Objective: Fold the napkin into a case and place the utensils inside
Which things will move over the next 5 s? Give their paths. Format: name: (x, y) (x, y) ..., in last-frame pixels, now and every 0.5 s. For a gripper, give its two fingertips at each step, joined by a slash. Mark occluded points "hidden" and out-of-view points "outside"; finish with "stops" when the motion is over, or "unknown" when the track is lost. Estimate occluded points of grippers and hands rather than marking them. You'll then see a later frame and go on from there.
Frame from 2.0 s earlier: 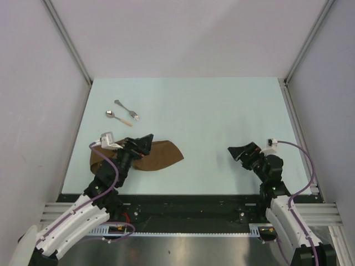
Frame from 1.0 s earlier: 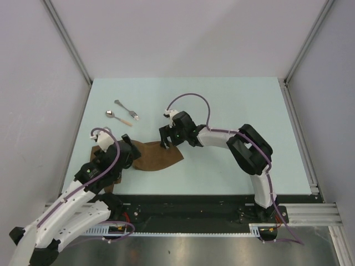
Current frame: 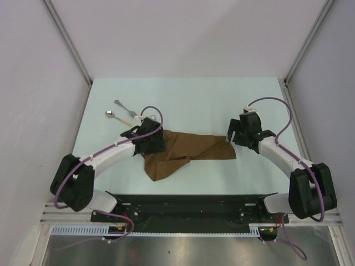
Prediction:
brown napkin: (181, 151) (180, 151) (180, 151) (181, 151) (190, 146) (200, 121) (202, 132) (201, 152) stops
robot's left gripper: (153, 151)/(164, 149) (162, 133)/(174, 132) (166, 135)/(170, 135) (166, 137)/(166, 137) (145, 115)/(145, 115) (125, 101)/(125, 101) (144, 129)/(144, 129) (153, 137)/(153, 137) (153, 140)/(153, 140) stops
robot's right gripper: (227, 138)/(242, 142) (231, 152)/(243, 155) (230, 156)/(241, 159) (232, 153)/(236, 154) (258, 130)/(258, 130) (286, 98)/(286, 98) (253, 92)/(259, 95) (217, 144)/(230, 145) (208, 180)/(215, 182) (209, 184)/(216, 186) (214, 169)/(214, 169)

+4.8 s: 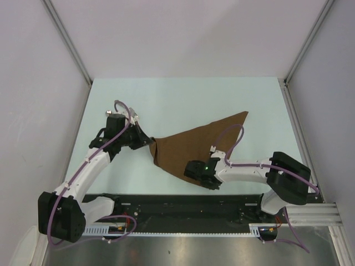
brown napkin: (201, 151) (204, 149) (219, 146) (234, 143) (226, 136) (225, 131) stops
robot's left gripper: (152, 142)/(152, 142) (160, 127)/(160, 127) (155, 101)/(155, 101) (172, 88)/(172, 88) (184, 93)/(184, 93) (180, 100)/(180, 100) (167, 84)/(176, 80) (176, 124)/(184, 122) (172, 144)/(180, 144) (173, 147)/(181, 147) (173, 148)/(181, 148)
robot's right gripper: (210, 184)/(210, 184) (240, 120)/(240, 120) (309, 93)/(309, 93) (298, 85)/(298, 85) (278, 90)/(278, 90) (262, 94)/(262, 94) (263, 82)/(270, 87) (269, 130)/(276, 137) (279, 163)/(283, 170) (272, 159)/(279, 167) (276, 165)/(282, 171)

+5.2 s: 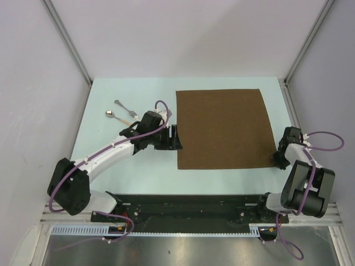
brown napkin: (225, 130) (223, 129) (223, 129) (223, 129) (223, 129) (223, 129) (232, 125) (247, 126) (250, 137) (238, 139) (232, 137)
robot's left gripper: (171, 147)/(182, 147) (171, 160)/(184, 161) (167, 164)/(180, 164) (172, 164)/(183, 164) (176, 165)/(185, 165) (180, 166)/(181, 165) (180, 159)/(180, 159) (183, 107)/(183, 107) (189, 84)/(189, 84) (193, 95)/(193, 95) (190, 97)/(190, 97)
robot's right gripper: (277, 164)/(279, 167) (276, 152)/(276, 152) (274, 148)/(274, 148) (274, 149)/(274, 149) (274, 150)/(274, 150) (276, 151)/(276, 151) (283, 146)/(283, 146) (341, 110)/(341, 110) (341, 88)/(341, 88) (291, 95)/(291, 95) (280, 99)/(280, 99)

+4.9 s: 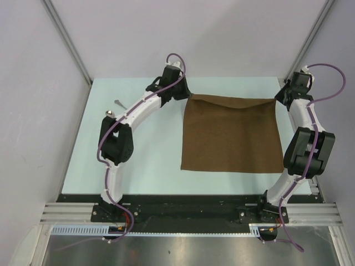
brown napkin: (231, 135) (232, 144) (233, 147) (233, 149) (233, 150) stops
robot's left gripper: (191, 95)/(191, 95) (185, 129)/(185, 129) (185, 152)/(185, 152) (183, 154)/(183, 154) (183, 158)/(183, 158) (182, 161)/(182, 161) (182, 162)/(182, 162) (182, 165)/(182, 165) (182, 167)/(182, 167) (182, 167)/(183, 167) (183, 155)/(187, 156)
robot's right gripper: (279, 98)/(279, 98) (289, 127)/(289, 127) (284, 160)/(284, 160) (284, 167)/(284, 167) (284, 171)/(284, 171) (284, 175)/(284, 175) (283, 176)/(283, 176) (283, 176)/(283, 176) (283, 176)/(283, 176) (283, 175)/(285, 178) (282, 144)/(287, 150)

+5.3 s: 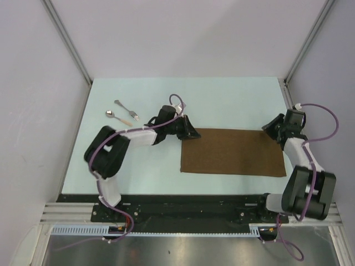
robot's left gripper: (200, 136)/(201, 136) (202, 134)/(202, 133) (205, 131)/(206, 131) (210, 131)/(211, 131) (202, 128)/(202, 128) (193, 126)/(196, 124) (189, 125)/(191, 124) (179, 128)/(183, 126) (189, 131)/(195, 130) (189, 139)/(195, 139) (190, 139)/(196, 139)
robot's right gripper: (263, 128)/(265, 129) (243, 129)/(244, 129) (243, 125)/(245, 128) (254, 128)/(255, 131) (261, 127)/(262, 130) (269, 124)/(272, 128) (272, 123)/(277, 129) (274, 131)/(280, 137) (275, 143)/(285, 148) (274, 147)/(282, 150) (275, 147)/(278, 148)

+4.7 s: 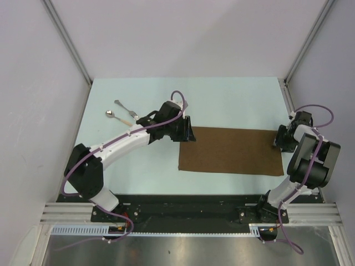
brown napkin: (231, 151) (230, 151) (228, 151) (218, 150) (210, 150) (206, 150) stops
robot's left gripper: (189, 140)/(195, 140) (190, 139)/(196, 139) (186, 141)/(191, 141) (177, 138)/(183, 137) (174, 140)/(180, 139) (173, 142)/(178, 140) stops
robot's right gripper: (274, 147)/(282, 151) (276, 147)/(276, 148) (274, 146)/(274, 146) (241, 138)/(241, 138) (209, 141)/(209, 141) (196, 139)/(196, 139) (195, 138)/(195, 138) (192, 137)/(192, 137) (190, 137)/(190, 137) (188, 138)/(188, 138) (183, 138)/(187, 139)

